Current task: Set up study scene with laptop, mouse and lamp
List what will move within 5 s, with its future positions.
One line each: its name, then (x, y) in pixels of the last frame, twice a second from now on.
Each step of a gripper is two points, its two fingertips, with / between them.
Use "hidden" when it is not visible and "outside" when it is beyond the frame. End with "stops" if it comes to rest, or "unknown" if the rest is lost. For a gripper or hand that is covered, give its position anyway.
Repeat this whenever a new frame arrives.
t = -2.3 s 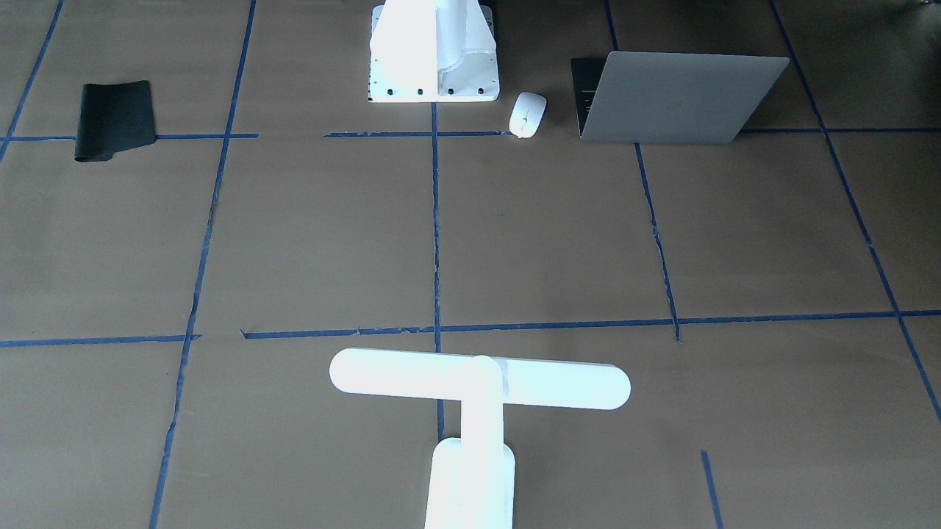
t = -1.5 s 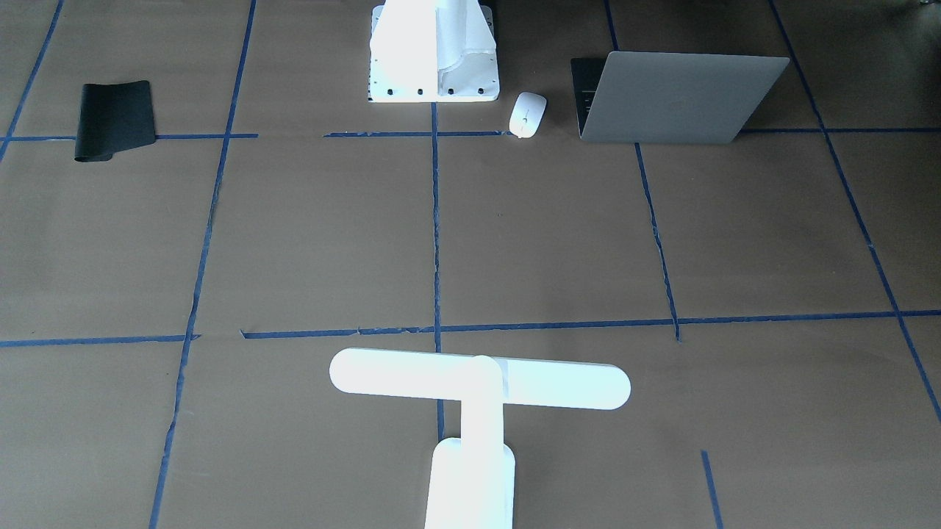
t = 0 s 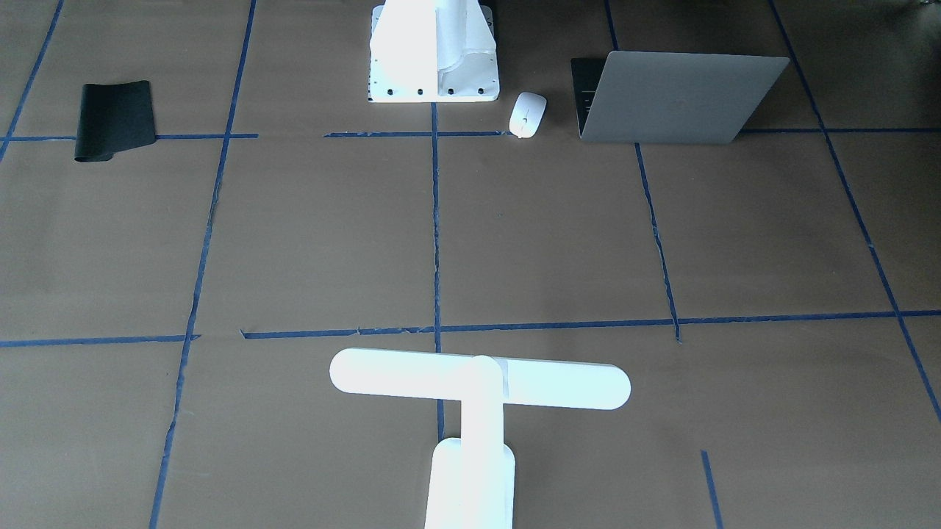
robot's left gripper: outside outside (927, 103)/(883, 115) (846, 64)/(812, 86) (784, 44)/(761, 77) (753, 39)/(741, 77) (723, 38)/(713, 78) (709, 36)/(700, 77) (705, 34)/(696, 75) (703, 34)/(694, 75) (701, 42)/(692, 83)

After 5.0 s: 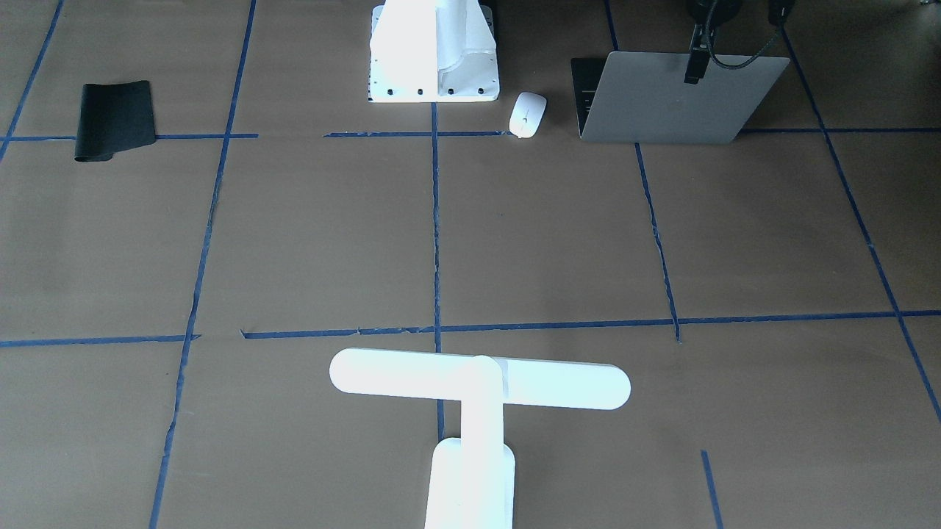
grey laptop: (673, 97) (673, 97) (680, 88) (699, 95) (743, 133) (740, 191) (646, 232) (562, 259) (506, 257) (492, 263) (480, 270)
robot's left gripper: (701, 43)/(691, 84) (695, 52)/(686, 90) (700, 69)/(698, 77) (737, 70)/(737, 73) (767, 108)/(767, 110) (757, 193)/(758, 196) (685, 244)/(686, 247) (573, 243)/(574, 246) (514, 253)/(514, 256) (491, 271)/(491, 274) (486, 275)/(487, 278)

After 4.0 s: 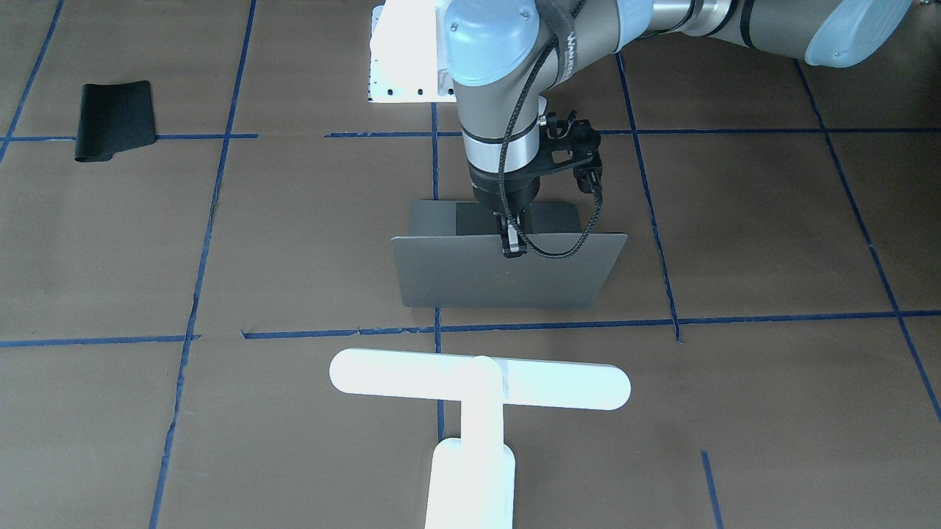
grey laptop: (504, 257) (492, 264) (479, 270) (470, 275) stops
robot's left gripper: (512, 254)/(512, 257) (491, 271)/(491, 274) (486, 275)/(487, 278) (478, 275)/(479, 281) (474, 250)/(482, 297) (477, 229)/(484, 281) (522, 191)/(518, 238) (569, 156)/(546, 192) (572, 148)/(541, 179) (561, 139)/(527, 168) (547, 116)/(508, 140)
robot's right gripper: outside outside outside outside outside outside outside outside outside (64, 162)/(14, 166) (119, 139)/(73, 145)

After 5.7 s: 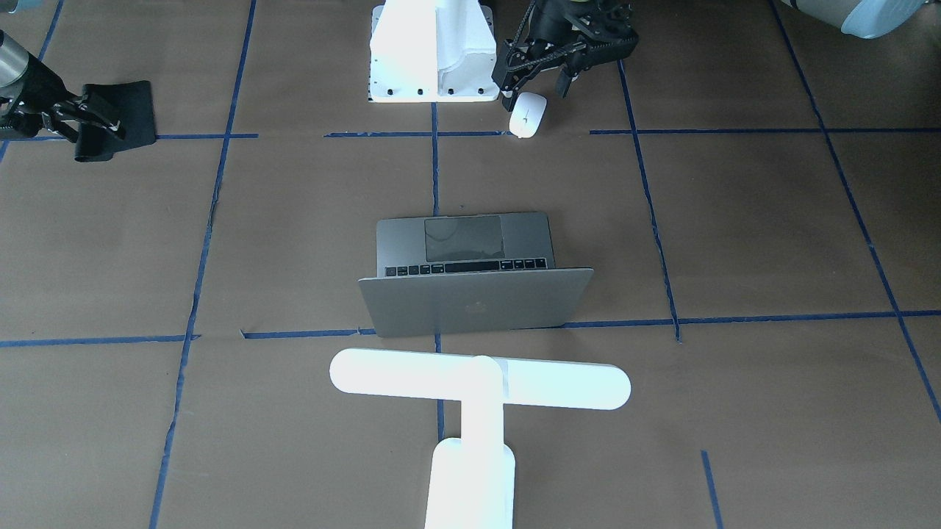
black mouse pad: (116, 119) (116, 119) (116, 119) (116, 119) (120, 118) (133, 124) (170, 143) (223, 174) (268, 212) (309, 254) (317, 262)
robot's left gripper: (556, 98)/(508, 110) (554, 96)/(505, 106) (552, 95)/(503, 104) (552, 96)/(503, 105) (552, 96)/(502, 105) (552, 96)/(503, 105) (574, 107)/(523, 114) (599, 115)/(547, 120) stops
robot's right gripper: (112, 136)/(67, 137) (100, 135)/(54, 133) (101, 132)/(56, 129) (98, 131)/(70, 130) (84, 129)/(82, 129) (98, 128)/(98, 128) (145, 153)/(144, 153) (192, 175)/(191, 175) (249, 218)/(248, 218) (282, 265)/(281, 266) (290, 273)/(290, 273)

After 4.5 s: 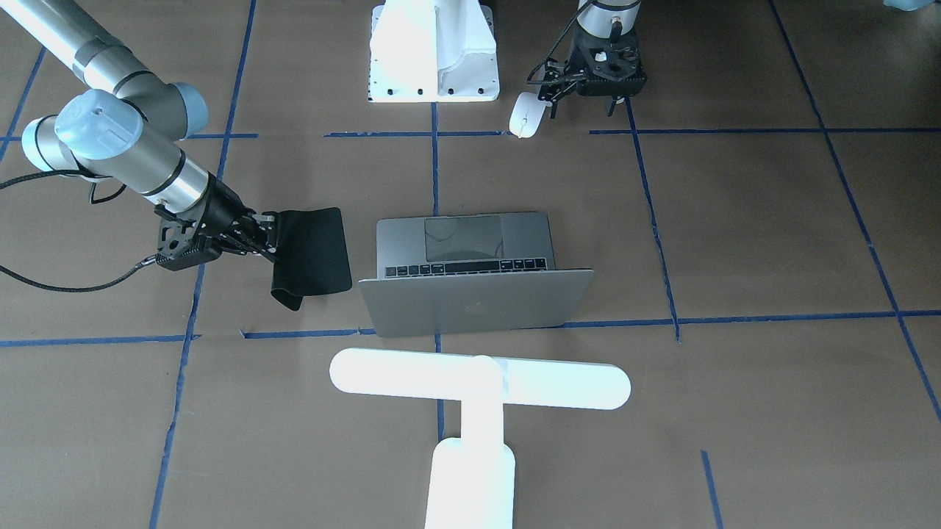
robot's left gripper: (605, 116)/(553, 118) (606, 116)/(554, 119) (606, 117)/(554, 119) (607, 118)/(555, 120) (592, 110)/(543, 110) (562, 104)/(517, 100) (554, 107)/(511, 103) (554, 112)/(511, 108) (550, 120)/(507, 116) (548, 121)/(506, 117) (535, 121)/(506, 118)
robot's right gripper: (283, 266)/(282, 266) (290, 273)/(289, 273) (285, 270)/(281, 270) (300, 264)/(264, 267) (267, 276)/(224, 278) (226, 293)/(177, 296) (158, 288)/(96, 294) (111, 265)/(40, 274) stops

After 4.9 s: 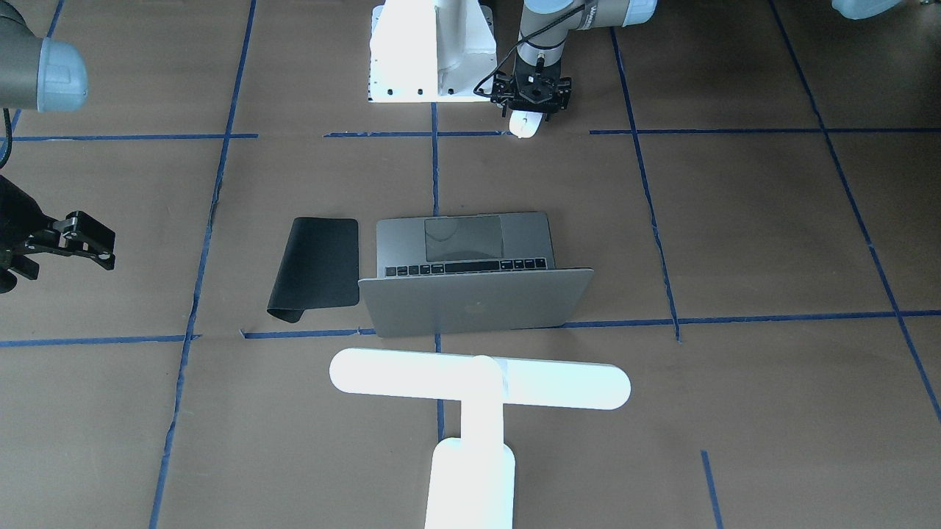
white computer mouse: (526, 115) (527, 121) (528, 127) (474, 157) (397, 195) (334, 224) (330, 237) (327, 250) (327, 260) stops
robot's left gripper: (537, 121)/(506, 118) (538, 120)/(508, 117) (549, 128)/(517, 126) (487, 168)/(453, 166) (413, 202)/(377, 200) (356, 228)/(319, 227) (341, 252)/(304, 252) (345, 258)/(309, 259) (348, 257)/(299, 260) (349, 259)/(293, 262) (405, 227)/(350, 228)
robot's right gripper: (108, 264)/(37, 273) (109, 263)/(37, 271) (96, 249)/(23, 258) (10, 208)/outside outside outside stops

